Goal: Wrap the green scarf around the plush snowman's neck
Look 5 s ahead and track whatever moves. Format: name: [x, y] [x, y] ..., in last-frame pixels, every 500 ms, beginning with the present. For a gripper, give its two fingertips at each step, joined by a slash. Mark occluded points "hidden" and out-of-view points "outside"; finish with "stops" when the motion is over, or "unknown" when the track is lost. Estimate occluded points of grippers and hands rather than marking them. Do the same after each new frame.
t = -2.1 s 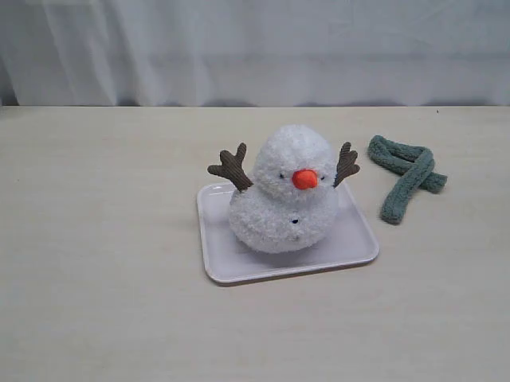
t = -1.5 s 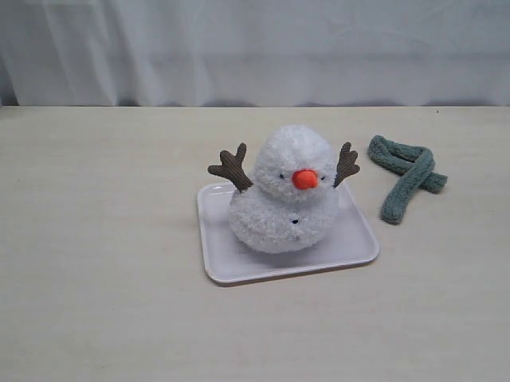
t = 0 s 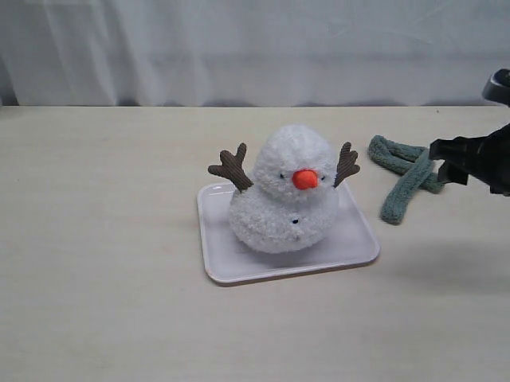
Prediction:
green scarf: [406, 172] [406, 172] [406, 172] [406, 172] [407, 166] [407, 159] [408, 153] [488, 99] [355, 111] [411, 118] [353, 119]
robot's right gripper: [442, 177]/[492, 188] [410, 196]/[458, 206] [398, 194]/[444, 203] [379, 189]/[422, 196] [375, 196]/[414, 203] [394, 202]/[398, 203] [433, 113]/[437, 113] outside outside outside outside

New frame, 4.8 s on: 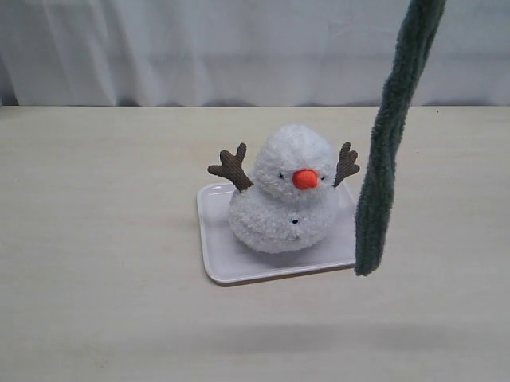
green scarf: [392, 122] [293, 115] [206, 166] [238, 143] [255, 136] [252, 142] [251, 136] [242, 135] [237, 139] [244, 145] [252, 156]
robot's right gripper: outside outside [192, 65]/[196, 63] outside [263, 4]/[267, 0] [247, 29]/[251, 27] [246, 6]/[250, 4] [226, 10]/[230, 8] [199, 27]/[202, 24] [256, 40]/[259, 38] [304, 90]/[307, 87]

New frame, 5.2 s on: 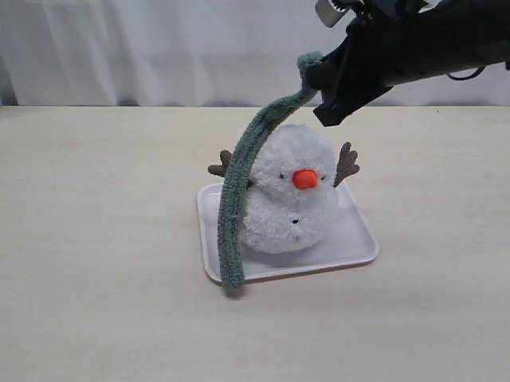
green scarf: [253, 159] [278, 166] [280, 180] [283, 188] [283, 196] [282, 193] [280, 190] [280, 189] stops
robot's right gripper: [313, 78]/[316, 75] [359, 110]/[361, 107] [359, 164]/[361, 162] [354, 200]/[357, 198] [352, 223]/[355, 221] [353, 248]/[373, 229] [356, 214]/[380, 196] [332, 133]/[351, 123] [312, 137]/[327, 124] [304, 141]/[318, 129] [307, 127]/[317, 119]

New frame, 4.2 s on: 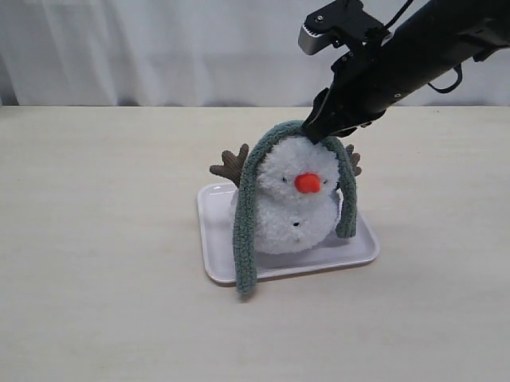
robot's right gripper: [308, 133]/[322, 121] [305, 136]/[319, 123] [311, 124]/[313, 122] [309, 130]/[311, 128] [307, 149]/[309, 148] [313, 150]/[330, 138] [354, 187]/[373, 174] [338, 199]/[356, 187] [336, 206]/[359, 191] [340, 209]/[343, 207] [335, 228]/[337, 227]

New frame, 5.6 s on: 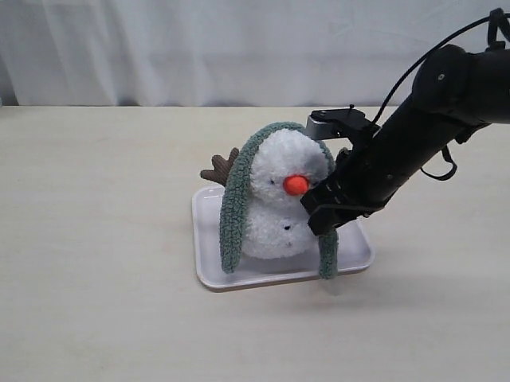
green scarf: [277, 195] [284, 197] [288, 198] stops
robot's left gripper: outside outside outside outside outside outside outside [97, 109]/[97, 109] [210, 150]/[211, 150] [230, 132]/[253, 146] [230, 144]/[252, 158]
robot's right gripper: [313, 229]/[332, 222] [330, 245]/[355, 236] [349, 221]/[377, 209] [390, 161]/[424, 146] [493, 95]/outside outside outside stops

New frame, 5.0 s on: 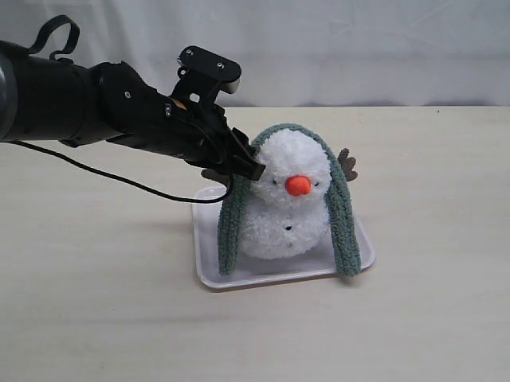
green scarf: [288, 199] [288, 202] [287, 200] [287, 200] [282, 206] [267, 219] [269, 222] stops
white plush snowman: [282, 197] [283, 199] [282, 197] [282, 198] [277, 201] [264, 214] [267, 216] stops
white tray: [280, 235] [280, 235] [280, 235] [280, 235] [277, 237] [268, 248] stops
robot's left gripper: [230, 144]/[252, 158] [230, 156]/[252, 169] [230, 86]/[251, 95] [297, 114]/[297, 114] [292, 140]/[292, 140] [272, 157]/[272, 157] [276, 127]/[288, 146] [221, 133]/[235, 156] [238, 151]/[240, 155] [236, 169]/[239, 174] [258, 138]/[261, 142]

